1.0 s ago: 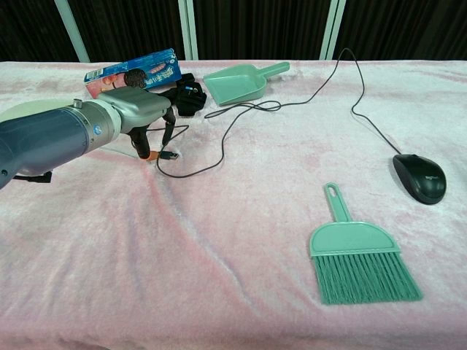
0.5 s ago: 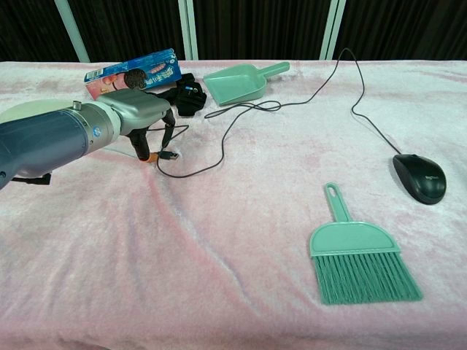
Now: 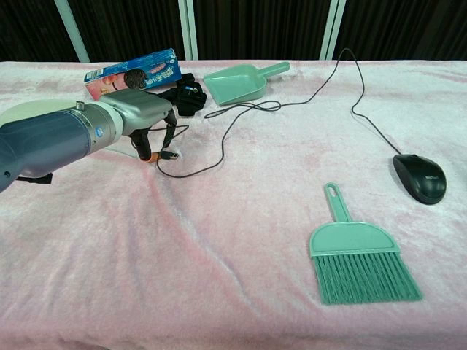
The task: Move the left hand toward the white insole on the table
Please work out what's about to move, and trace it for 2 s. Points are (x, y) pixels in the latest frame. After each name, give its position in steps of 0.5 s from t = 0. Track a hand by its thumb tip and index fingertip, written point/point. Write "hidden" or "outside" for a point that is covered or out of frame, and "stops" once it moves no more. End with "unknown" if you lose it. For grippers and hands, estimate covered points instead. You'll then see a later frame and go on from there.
black USB plug with cable: (168, 155) (167, 155) (166, 155) (132, 140) (142, 129)
robot hand: (158, 156)/(164, 148) (158, 162)/(163, 153) (157, 160)/(163, 153) (124, 143)/(131, 137) (136, 135)/(142, 129)

